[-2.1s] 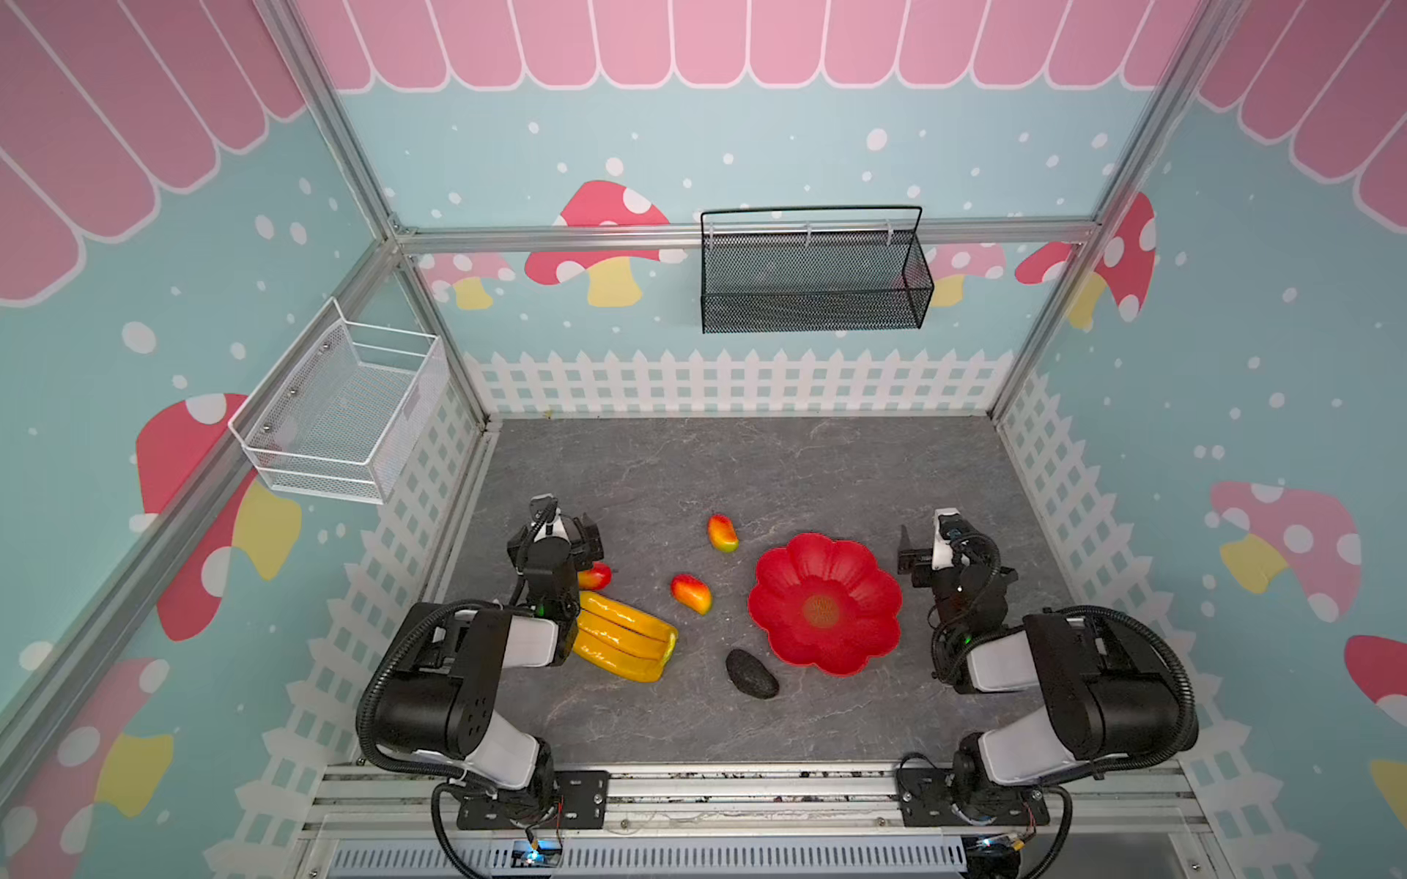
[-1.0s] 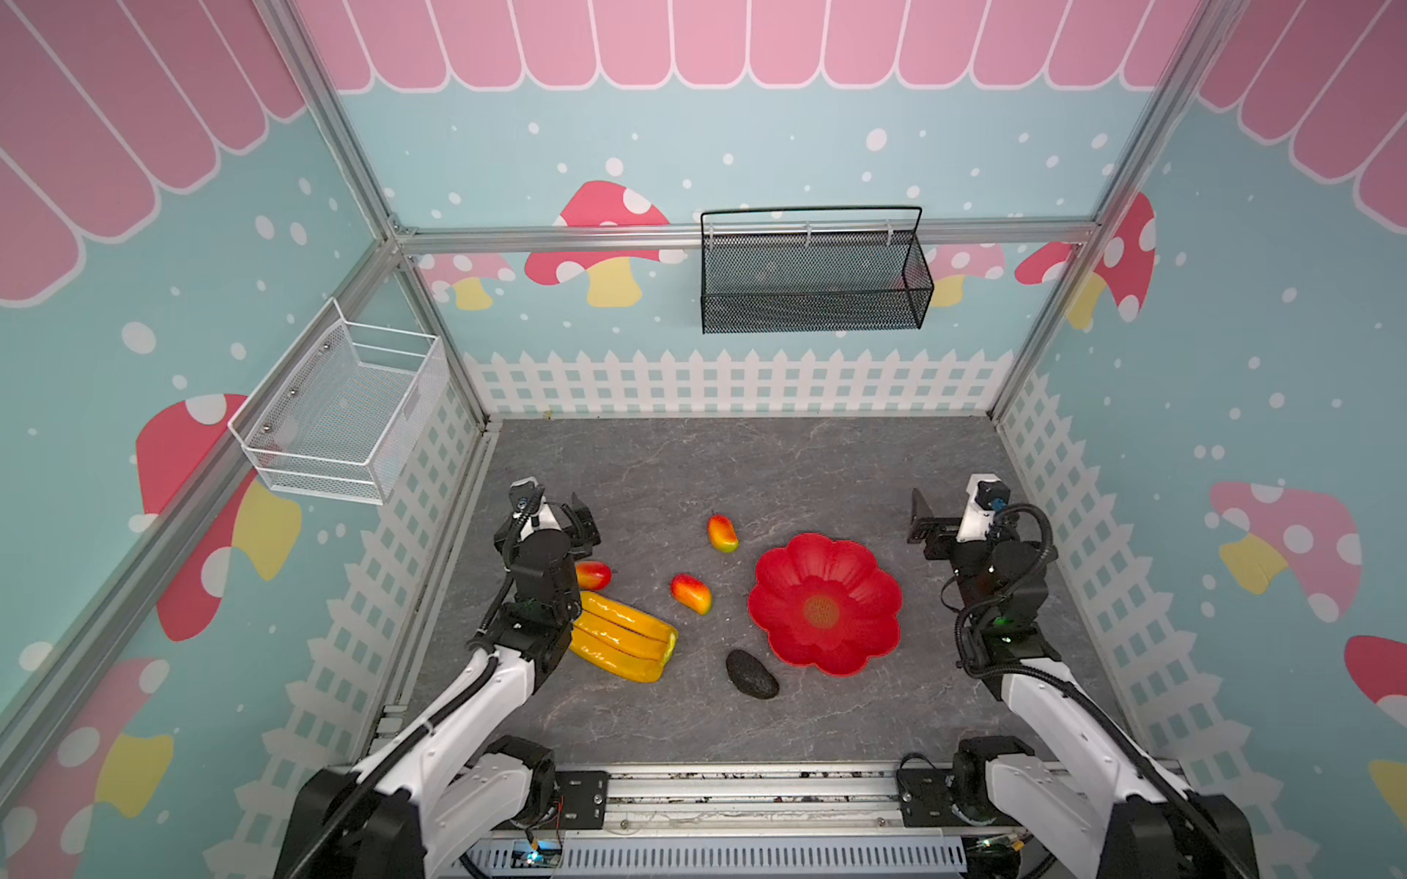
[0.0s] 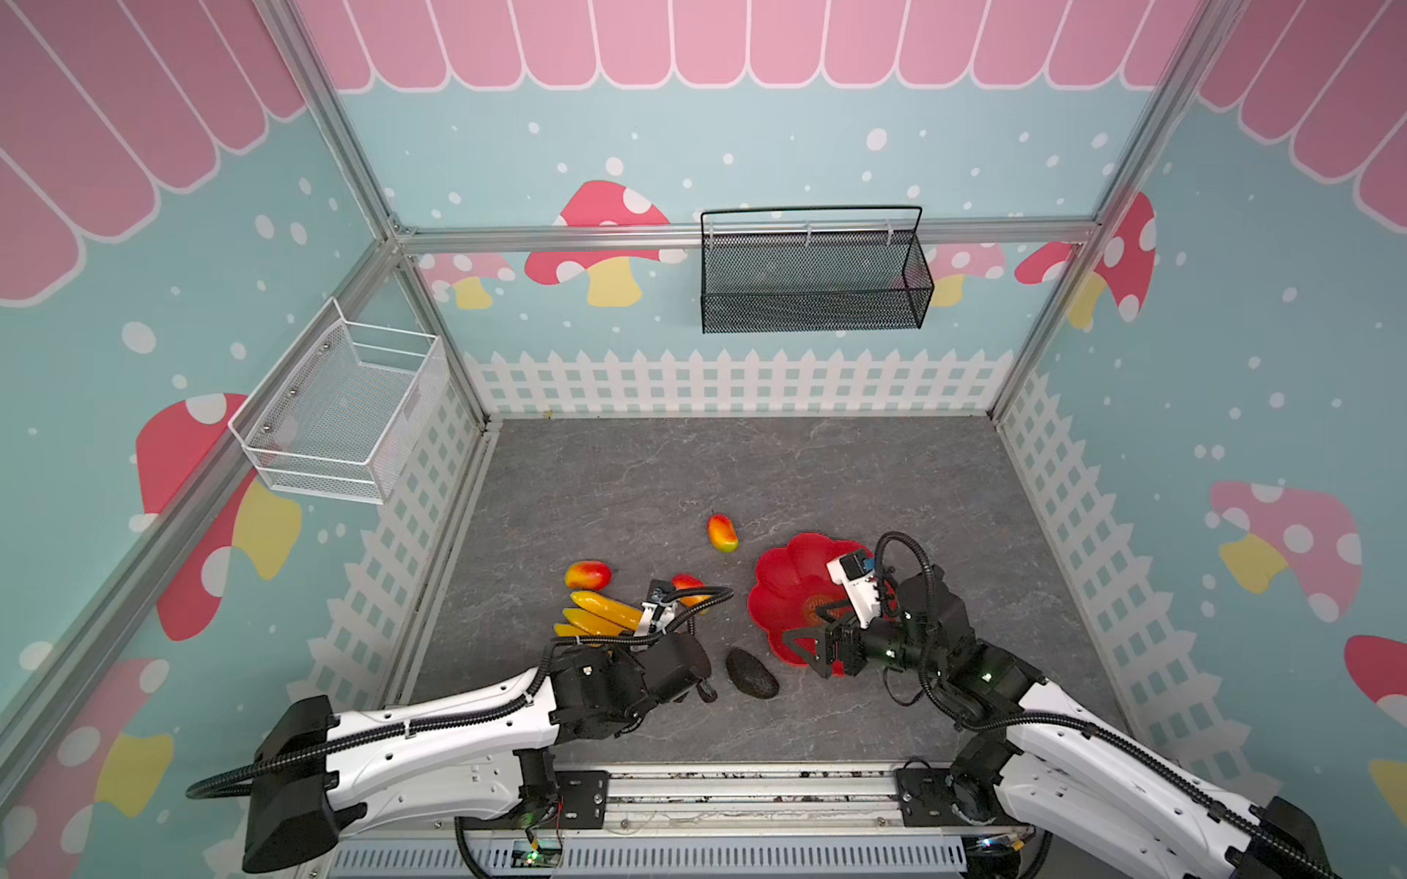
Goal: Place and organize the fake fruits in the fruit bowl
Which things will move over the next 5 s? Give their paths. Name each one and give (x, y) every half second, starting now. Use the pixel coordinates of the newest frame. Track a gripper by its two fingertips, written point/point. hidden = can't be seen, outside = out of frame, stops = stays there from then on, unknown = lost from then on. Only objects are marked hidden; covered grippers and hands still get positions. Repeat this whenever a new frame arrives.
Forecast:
yellow banana bunch: (618, 635) (618, 635) (625, 632) (678, 616) (787, 581) (816, 600) stops
robot's left gripper: (651, 641)/(687, 649) (657, 644)/(684, 650) (667, 649)/(673, 651) (716, 615)/(718, 616) (842, 586)/(845, 587) (864, 608)/(866, 609) (860, 602)/(882, 613) (707, 551)/(740, 550) (678, 593)/(710, 582) (683, 595)/(714, 582) (690, 586)/(711, 580)
robot's right gripper: (783, 636)/(813, 619) (780, 637)/(809, 620) (782, 637)/(811, 619) (807, 617)/(838, 613) (850, 617)/(876, 623) (859, 636)/(887, 650) (860, 648)/(888, 661) (847, 596)/(882, 591) (774, 631)/(802, 603) (771, 633)/(798, 602) (779, 627)/(811, 603)

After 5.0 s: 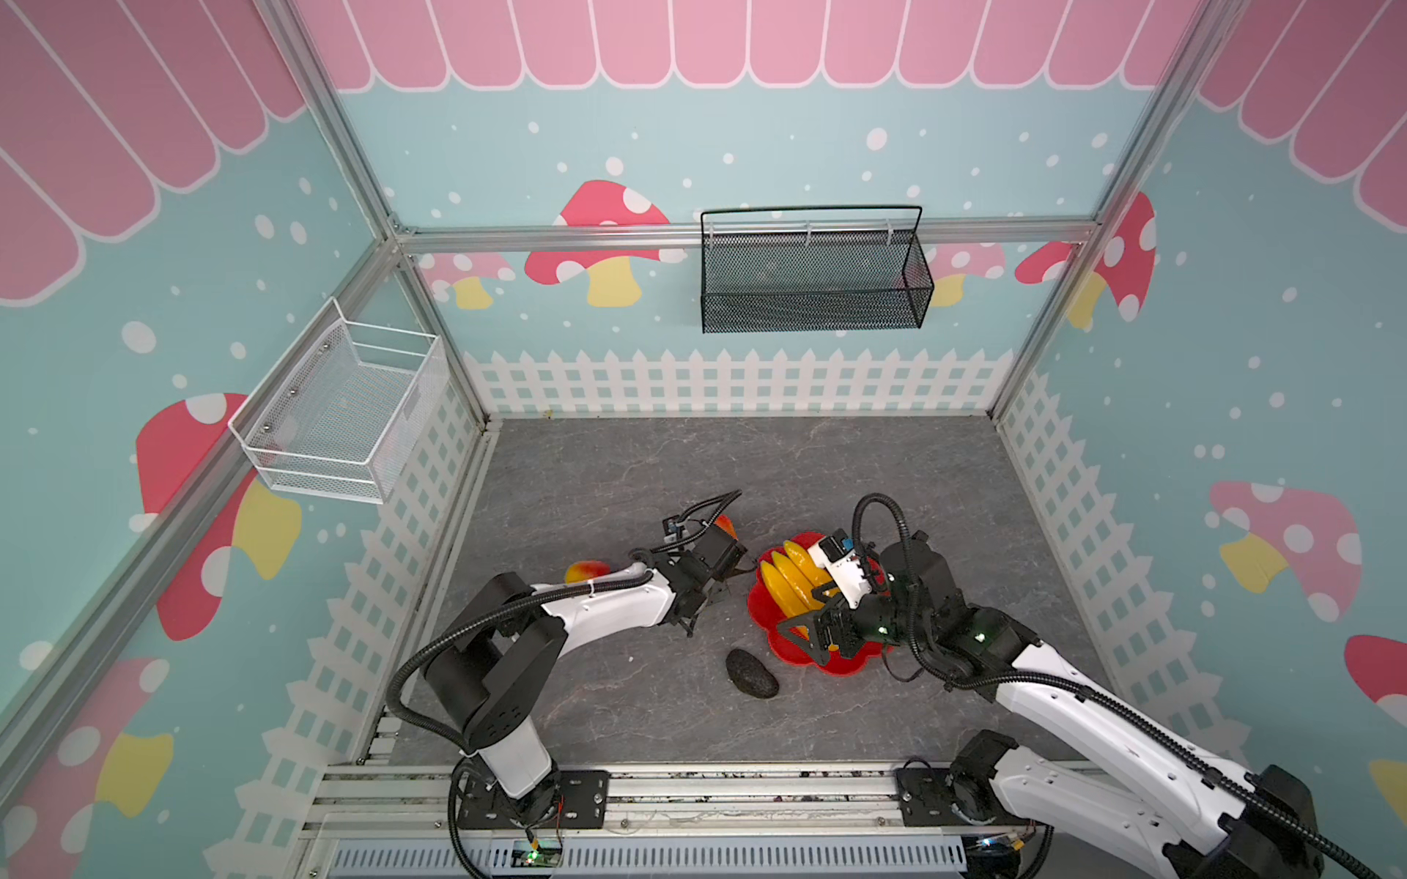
red-yellow mango: (721, 532) (721, 532) (721, 532) (721, 532) (721, 532) (721, 532) (733, 536) hidden hidden (841, 565) (844, 567)
robot's left gripper: (690, 586)/(711, 580) (764, 588)/(786, 584) (767, 611)/(797, 604) (754, 582)/(787, 576) (707, 528)/(736, 521) (712, 535)/(736, 529) (720, 529)/(737, 525) (828, 537)/(847, 538) (831, 552)/(852, 553) (827, 552)/(854, 554) (753, 533)/(783, 531)
robot's right gripper: (779, 627)/(811, 603) (813, 629)/(850, 617) (818, 635)/(855, 623) (809, 622)/(847, 608) (785, 598)/(821, 583) (789, 585)/(823, 573) (805, 589)/(839, 578) (842, 599)/(876, 601) (844, 605)/(879, 608) (844, 605)/(879, 608) (830, 597)/(863, 590)

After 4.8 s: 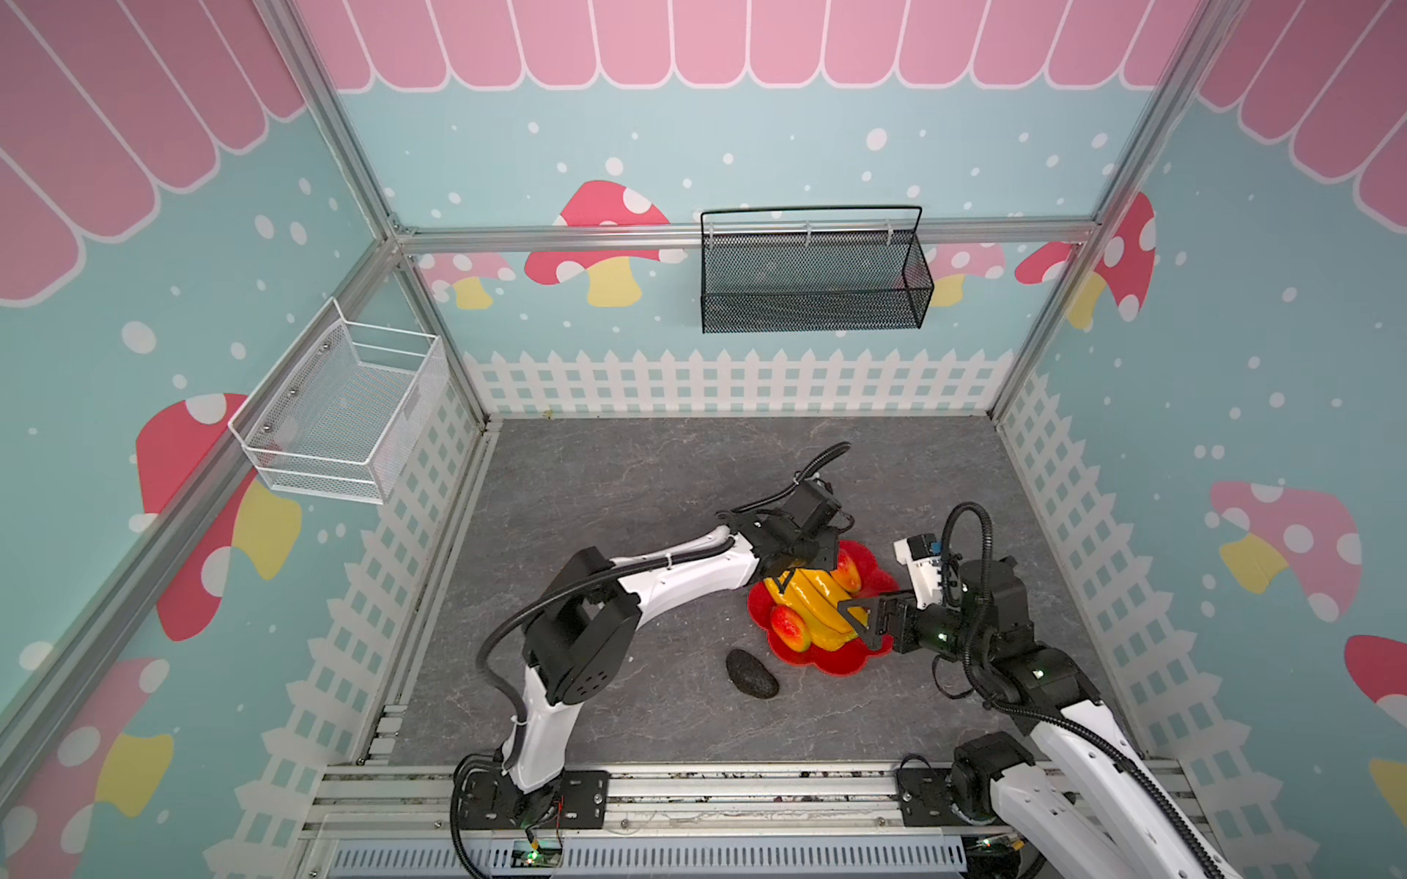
red-yellow mango: hidden hidden hidden hidden hidden (864, 563) hidden hidden (875, 589) stops
robot's left gripper: (807, 543)/(836, 546) (610, 586)/(638, 569) (566, 595)/(590, 567) (583, 587)/(605, 560) (617, 567)/(634, 551) (831, 541)/(853, 542) (866, 588)/(888, 594) (859, 588)/(891, 598) (784, 560)/(821, 567) (653, 636)/(705, 635) (632, 653)/(683, 651)
robot's right gripper: (839, 605)/(874, 604) (784, 617)/(811, 598) (774, 618)/(802, 596) (777, 621)/(804, 599) (796, 615)/(829, 603) (863, 615)/(897, 629) (870, 625)/(904, 642) (870, 625)/(905, 642) (855, 612)/(895, 618) (754, 657)/(788, 632) (726, 689)/(754, 665)

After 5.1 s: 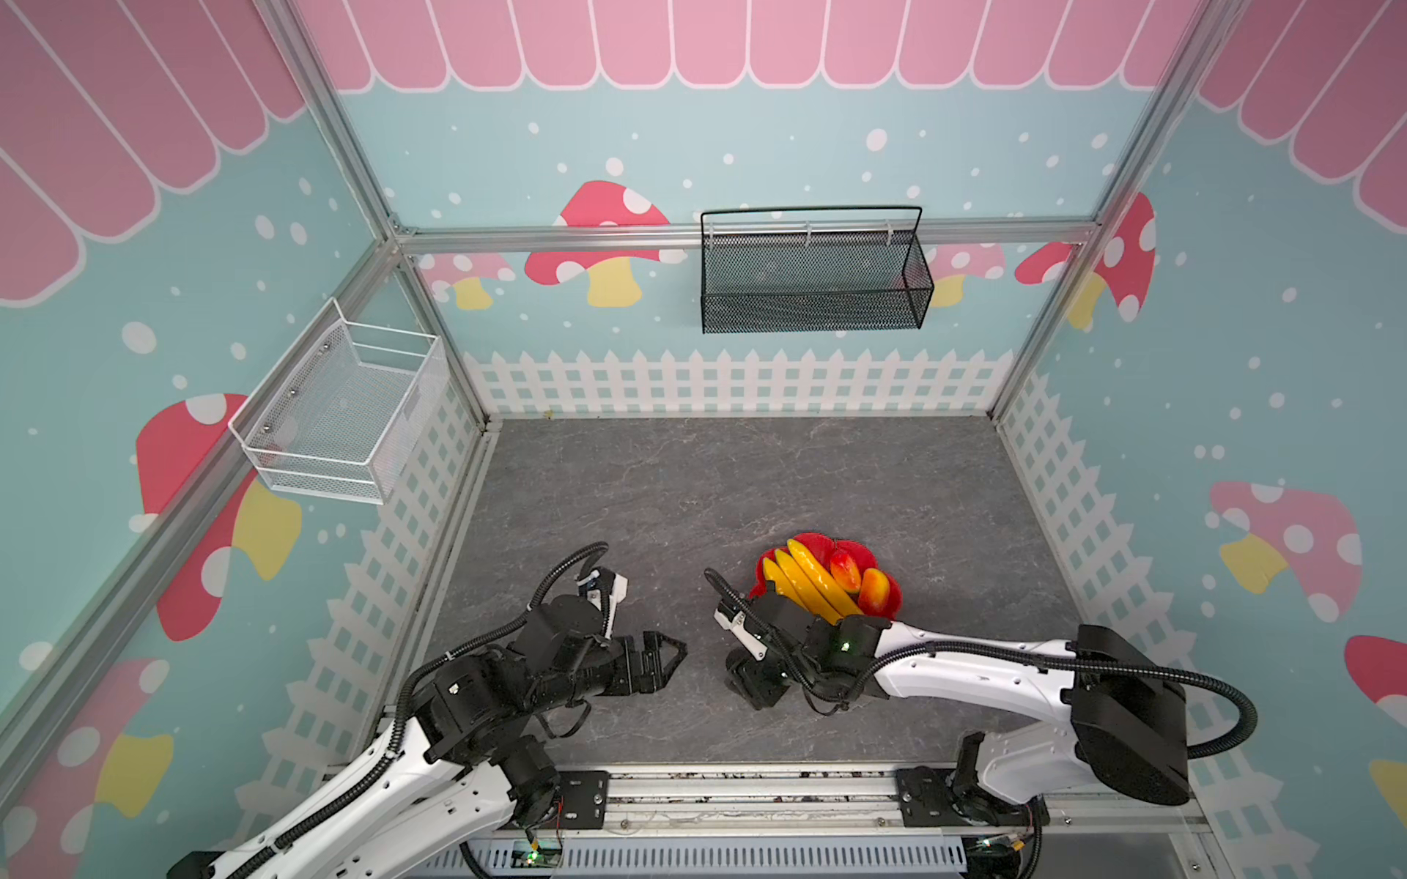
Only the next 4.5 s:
dark avocado: (752, 672) (748, 676) (753, 655) (803, 623) (820, 639) stops
robot's left gripper: (631, 654)/(682, 651) (627, 653)/(678, 651) (625, 651)/(676, 649) (650, 638)/(701, 637) (661, 633)/(711, 633) (663, 633)/(712, 634) (663, 627)/(713, 628) (651, 575)/(703, 569) (522, 549)/(578, 527) (527, 551)/(580, 539)
robot's right gripper: (727, 686)/(753, 663) (731, 689)/(750, 672) (738, 656)/(755, 641) (788, 622)/(807, 610) (804, 642)/(824, 631) (808, 647)/(831, 635) (792, 627)/(833, 606) (856, 523)/(907, 521) (968, 526)/(1017, 556) (953, 531)/(1006, 548)

